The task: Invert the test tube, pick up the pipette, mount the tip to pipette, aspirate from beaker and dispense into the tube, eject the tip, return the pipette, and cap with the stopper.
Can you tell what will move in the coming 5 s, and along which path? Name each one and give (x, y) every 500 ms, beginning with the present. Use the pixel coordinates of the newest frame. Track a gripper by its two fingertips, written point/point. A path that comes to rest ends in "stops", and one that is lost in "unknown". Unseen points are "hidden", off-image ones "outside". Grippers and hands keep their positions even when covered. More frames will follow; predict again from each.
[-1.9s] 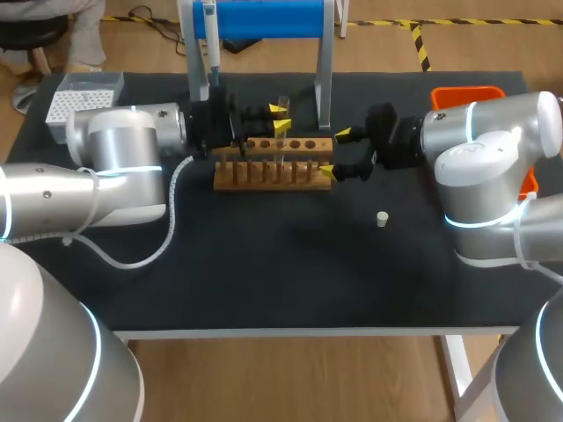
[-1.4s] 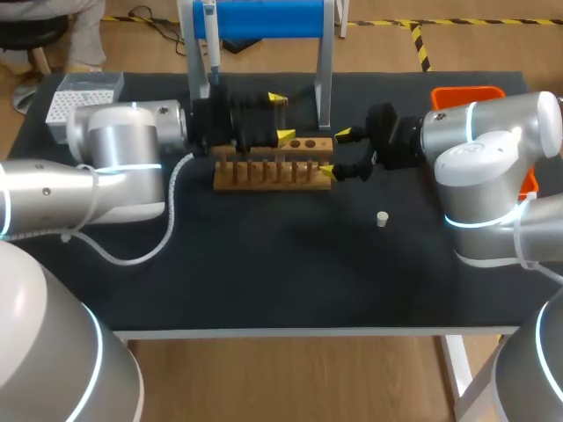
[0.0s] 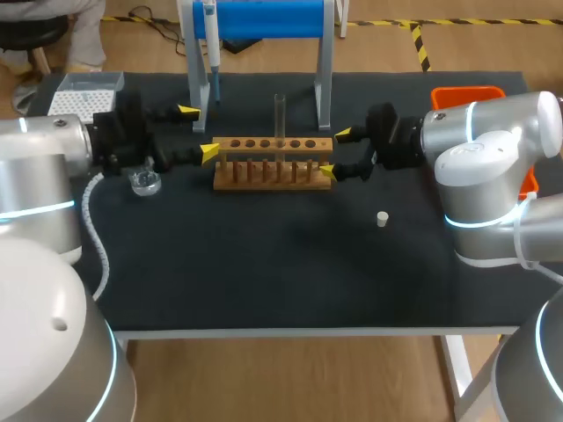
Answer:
robot's left gripper: (200, 115)/(217, 145) (158, 116)/(181, 141) (42, 126)/(78, 141) (28, 126)/(69, 136) (24, 128)/(66, 136) (32, 102)/(73, 108) (53, 94)/(91, 99) (63, 93)/(100, 96) (67, 88)/(98, 91) (73, 87)/(91, 88) (74, 90)/(88, 90)

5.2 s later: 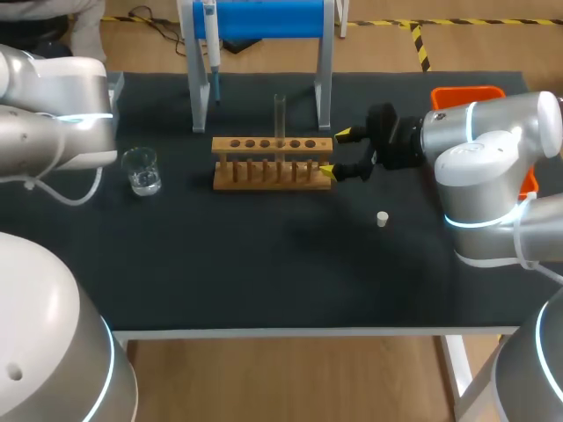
robot's left gripper: (76, 90)/(87, 91) (79, 90)/(87, 91) (80, 93)/(88, 93) (83, 92)/(86, 92) (84, 91)/(87, 91) (82, 82)/(85, 83) (80, 72)/(83, 72) (96, 64)/(99, 65) (109, 69)/(112, 70) (104, 68)/(107, 69) (150, 60)/(153, 62)

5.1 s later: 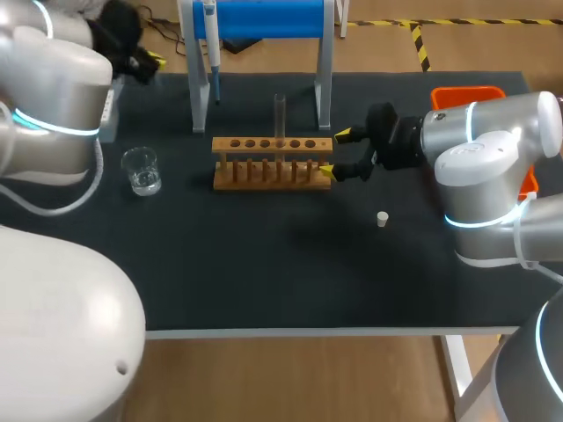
translucent blue pipette tip: (157, 76) (183, 91) (183, 89) (239, 109) (273, 125) (274, 134) (276, 129) stops
robot's left gripper: (165, 63)/(167, 65) (189, 76)/(190, 79) (189, 74)/(190, 77) (256, 97)/(257, 100) (285, 119)/(286, 121) (282, 122)/(283, 125) (286, 119)/(287, 121) stops
robot's right gripper: (319, 170)/(333, 142) (319, 170)/(333, 142) (319, 170)/(333, 142) (319, 170)/(333, 142) (319, 170)/(333, 142) (319, 170)/(333, 142) (319, 170)/(333, 142) (321, 163)/(331, 134) (345, 153)/(342, 118) (334, 149)/(325, 114) (314, 149)/(304, 115)

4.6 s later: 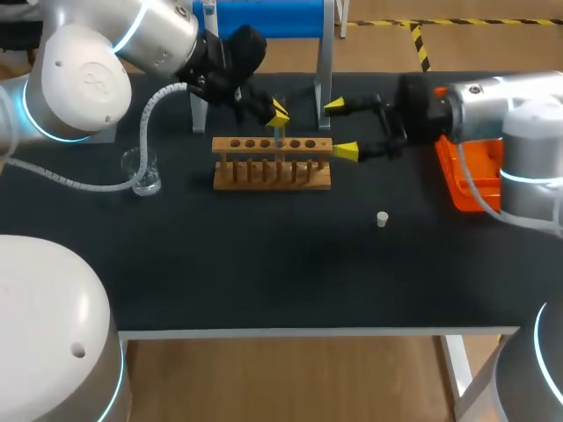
translucent blue pipette tip: (276, 128) (276, 128) (276, 128) (276, 128) (276, 128) (276, 128) (291, 126) (309, 124) (332, 123) (372, 127) (412, 131)
robot's left gripper: (286, 118)/(287, 120) (286, 118)/(287, 120) (286, 118)/(287, 120) (286, 118)/(287, 121) (286, 118)/(287, 121) (286, 118)/(287, 121) (286, 118)/(287, 121) (285, 113)/(288, 126) (283, 103)/(291, 136) stops
robot's right gripper: (330, 149)/(321, 114) (309, 149)/(300, 115) (284, 149)/(278, 118) (268, 142)/(264, 120) (263, 140)/(260, 125) (263, 142)/(261, 130) (262, 137)/(262, 135) (268, 135)/(267, 133) (323, 123)/(323, 121) (379, 124)/(379, 122) (403, 134)/(402, 132)

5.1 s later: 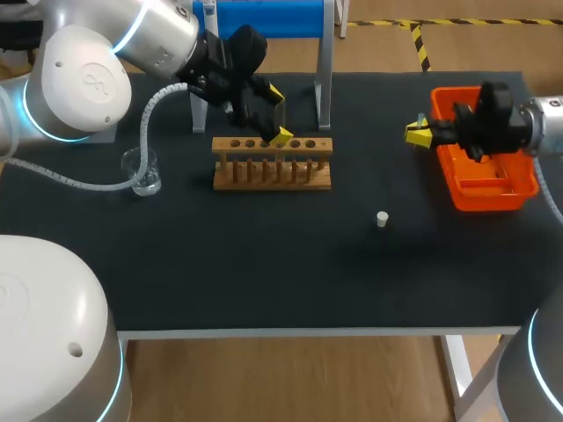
robot's left gripper: (283, 103)/(291, 136) (283, 103)/(291, 136) (241, 95)/(258, 123) (175, 75)/(207, 92) (169, 81)/(210, 91) (171, 77)/(213, 80) (172, 60)/(215, 60) (180, 50)/(223, 50) (183, 40)/(226, 41) (188, 26)/(230, 29) (192, 19)/(232, 22)

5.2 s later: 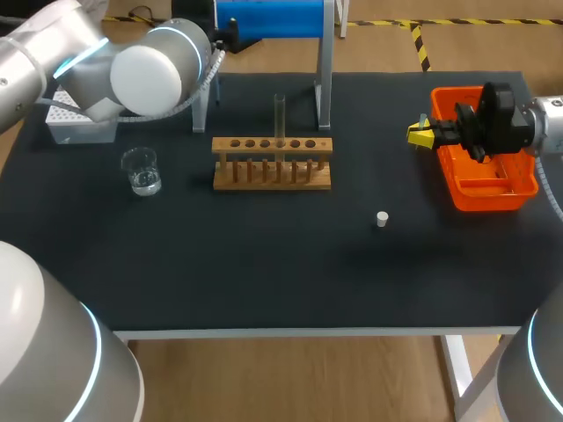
white and blue pipette: (213, 44) (213, 44) (210, 45) (210, 45) (210, 45) (210, 40) (209, 30) (208, 29) (202, 35) (197, 35) (209, 38)
robot's left gripper: (195, 19)/(229, 21) (197, 22)/(228, 24) (194, 21)/(228, 23) (200, 23)/(221, 24) (203, 24)/(218, 24) (205, 23)/(215, 23) (204, 3)/(215, 4) (209, 3)/(220, 5) (198, 6)/(209, 9) (193, 6)/(204, 8) (206, 6)/(217, 9)

